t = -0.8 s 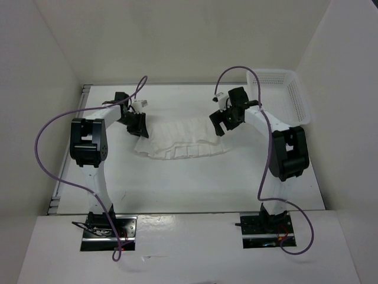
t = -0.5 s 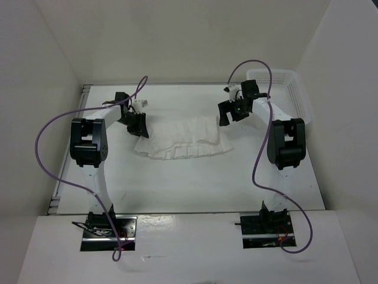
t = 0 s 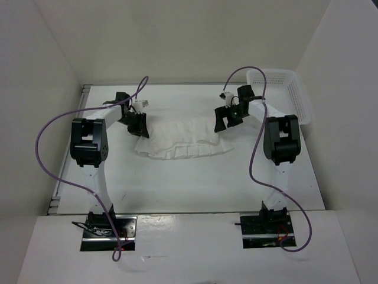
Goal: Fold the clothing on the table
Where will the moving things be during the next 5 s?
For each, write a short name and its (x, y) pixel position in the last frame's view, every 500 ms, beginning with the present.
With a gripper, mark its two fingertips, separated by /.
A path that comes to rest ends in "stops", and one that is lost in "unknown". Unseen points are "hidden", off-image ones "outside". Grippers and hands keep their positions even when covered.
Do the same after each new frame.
white pleated skirt: (182, 138) (182, 138) (182, 138) (181, 132) (174, 133) (167, 138) (163, 141) stops
robot's left gripper: (146, 137)/(149, 137) (146, 137)/(149, 137) (146, 137)/(149, 137) (147, 138)/(149, 138) (146, 140)/(149, 140) (146, 140)/(149, 140) (142, 138)/(145, 138) (91, 114)/(104, 115) (137, 138)/(146, 144) (157, 138)/(163, 144) (141, 133)/(149, 137)
robot's right gripper: (215, 131)/(227, 127) (216, 133)/(221, 131) (215, 134)/(215, 134) (209, 111)/(209, 111) (179, 121)/(179, 121) (153, 128)/(153, 128) (142, 157)/(148, 143) (187, 113)/(199, 95) (247, 133)/(266, 123) (265, 134)/(286, 130) (263, 134)/(284, 129)

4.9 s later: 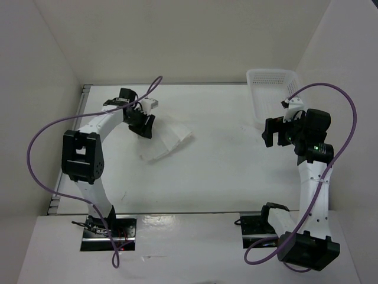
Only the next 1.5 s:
white pleated skirt: (162, 139) (157, 138) (150, 138) (148, 138)
robot's left gripper: (144, 133)/(152, 138) (140, 141)/(147, 143) (127, 136)/(135, 138) (86, 109)/(110, 114)
robot's right gripper: (263, 134)/(284, 129) (262, 135)/(282, 129) (261, 136)/(281, 130) (268, 135)/(291, 134)

